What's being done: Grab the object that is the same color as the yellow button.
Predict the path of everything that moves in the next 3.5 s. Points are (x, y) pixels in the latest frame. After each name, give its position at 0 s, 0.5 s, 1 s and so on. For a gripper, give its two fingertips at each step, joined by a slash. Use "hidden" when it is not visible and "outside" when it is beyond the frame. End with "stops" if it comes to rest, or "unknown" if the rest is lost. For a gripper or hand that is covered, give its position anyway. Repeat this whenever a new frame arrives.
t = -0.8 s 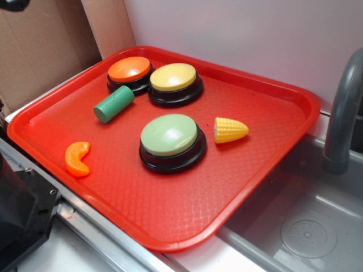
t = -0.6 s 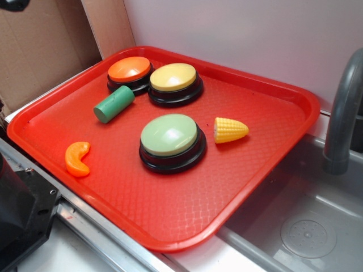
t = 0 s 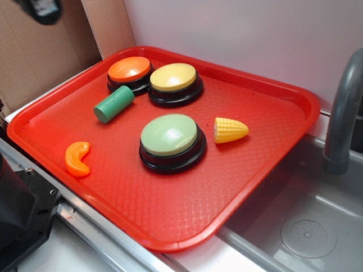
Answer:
yellow toy corn: (230, 130) (230, 130) (230, 130) (230, 130) (230, 130) (229, 129) (222, 129) (202, 87)
robot's right gripper: (41, 10)/(61, 24) (142, 36)/(154, 60) (193, 76)/(205, 104) (208, 104)/(220, 133) (222, 116)/(233, 144) (227, 122)/(236, 143) (218, 119)/(229, 137) (190, 68)/(204, 82)

